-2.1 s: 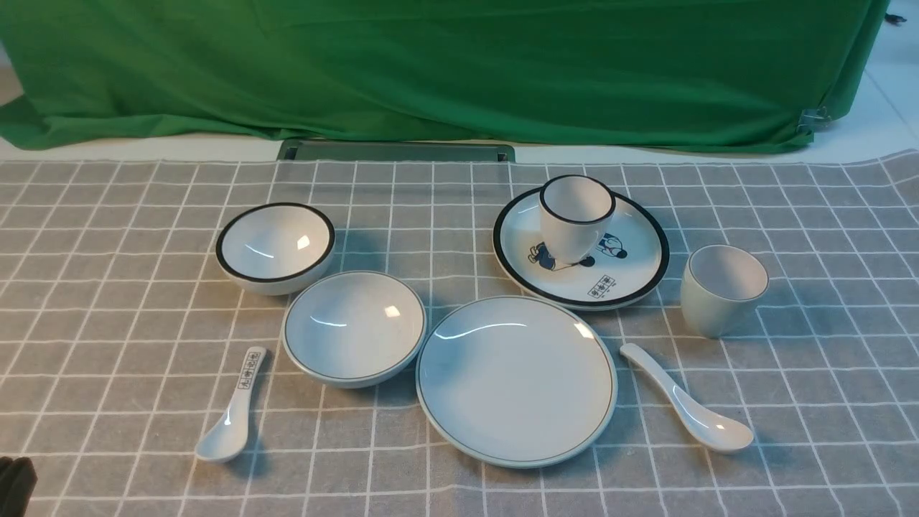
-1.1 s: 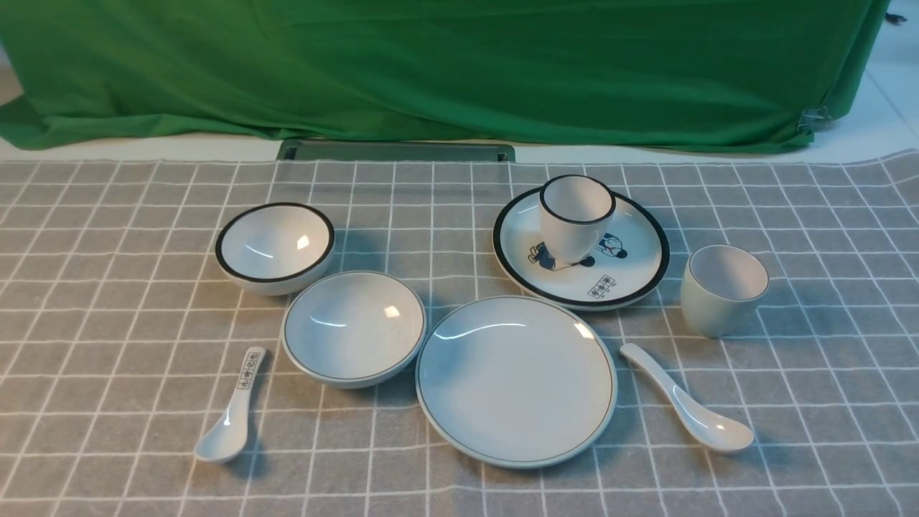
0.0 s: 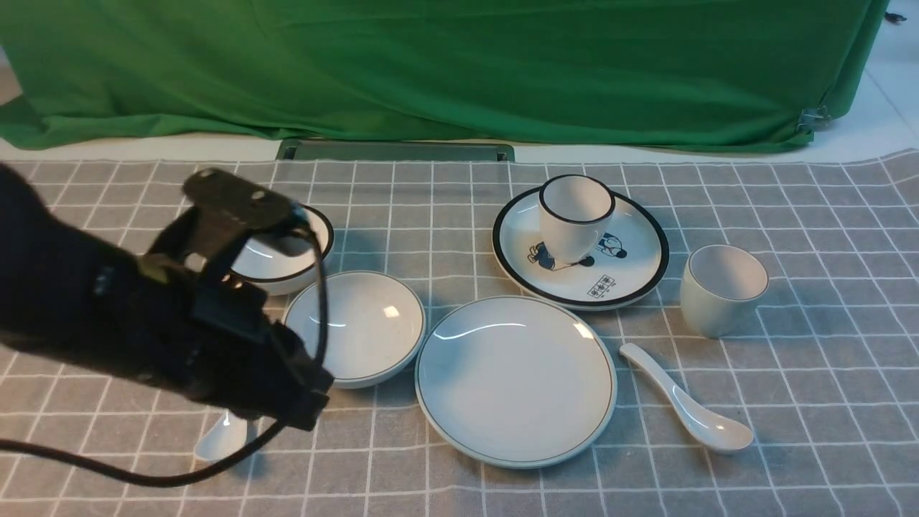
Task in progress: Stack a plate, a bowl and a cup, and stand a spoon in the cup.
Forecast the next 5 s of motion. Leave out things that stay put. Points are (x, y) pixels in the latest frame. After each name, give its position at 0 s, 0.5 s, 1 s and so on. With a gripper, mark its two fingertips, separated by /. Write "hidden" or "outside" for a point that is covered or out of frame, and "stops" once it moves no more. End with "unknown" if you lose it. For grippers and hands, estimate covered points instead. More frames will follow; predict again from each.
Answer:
white bowl with thin rim: (355, 329) (355, 329) (355, 329) (355, 329) (343, 319) (462, 313) (505, 335) (518, 350) stops
plain white cup: (724, 290) (724, 290) (724, 290) (724, 290) (724, 290) (724, 290) (724, 290) (724, 290) (724, 290) (724, 290) (603, 307)
robot's left gripper: (307, 376)/(309, 377) (321, 353)/(322, 355) (347, 359)/(348, 361) (351, 337)/(362, 387) (354, 364)/(356, 380) (474, 357)/(475, 360) (538, 384)/(538, 390) (540, 351)/(557, 406) (388, 312)/(388, 313) (267, 352)/(268, 354) (266, 378)/(267, 380)
robot's right gripper: outside outside outside outside outside outside outside (901, 404)/outside (730, 292)/(765, 275) (669, 302)/(697, 289) (618, 274)/(625, 269)

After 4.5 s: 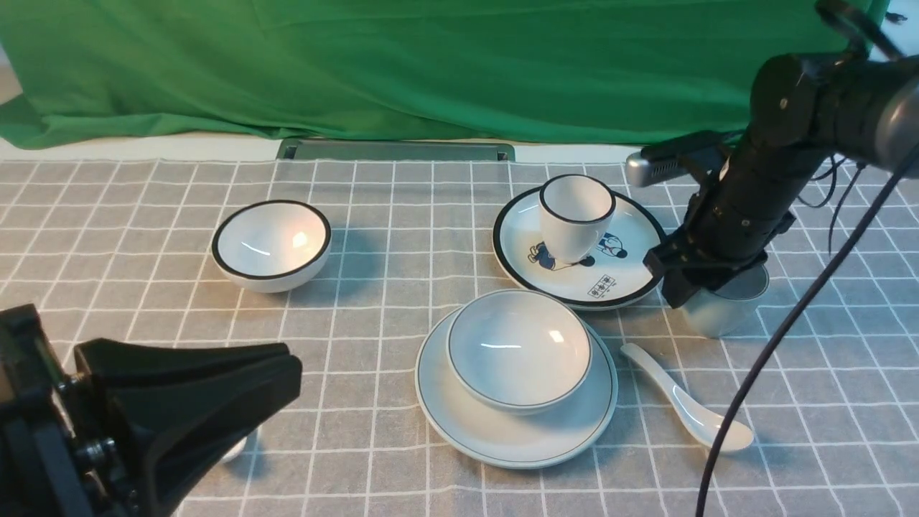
plain white cup: (724, 290) (603, 307) (535, 339) (526, 342) stops
plain white spoon: (689, 402) (689, 402) (689, 402) (689, 402) (689, 402) (689, 402) (700, 398) (694, 358) (541, 236) (514, 251) (514, 285)
robot's left gripper: (267, 352)/(268, 354) (266, 378)/(267, 380) (266, 382)/(267, 384) (266, 392)/(267, 394) (266, 402)/(267, 404) (265, 401)/(266, 403) (265, 402)/(266, 404) (262, 435)/(263, 436) (259, 431)/(260, 432) (259, 428)/(260, 429) (261, 410)/(262, 411)
robot's right gripper: (669, 302)/(697, 289) (618, 274)/(625, 269) (493, 365)/(500, 359) (475, 367)/(513, 333) (669, 357)/(694, 335) (628, 378)/(656, 360) (636, 385)/(656, 370) (649, 305)/(663, 295) (523, 180)/(543, 173) (501, 207)/(518, 201) (487, 241)/(521, 229)

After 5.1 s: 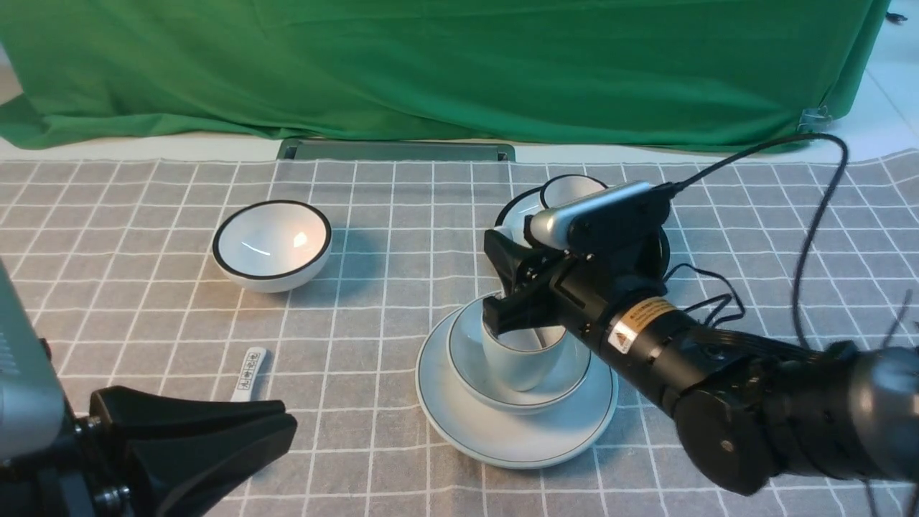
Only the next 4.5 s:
robot's left gripper: (261, 408)/(262, 409) (259, 368)/(260, 369) (272, 471)/(273, 472) (275, 500)/(276, 502) (275, 500)/(276, 502) (275, 500)/(276, 502) (153, 420)/(154, 421) (13, 475)/(15, 475) stops
robot's right gripper: (490, 237)/(529, 223) (664, 343)/(672, 336) (758, 383)/(765, 376) outside outside outside outside outside stops

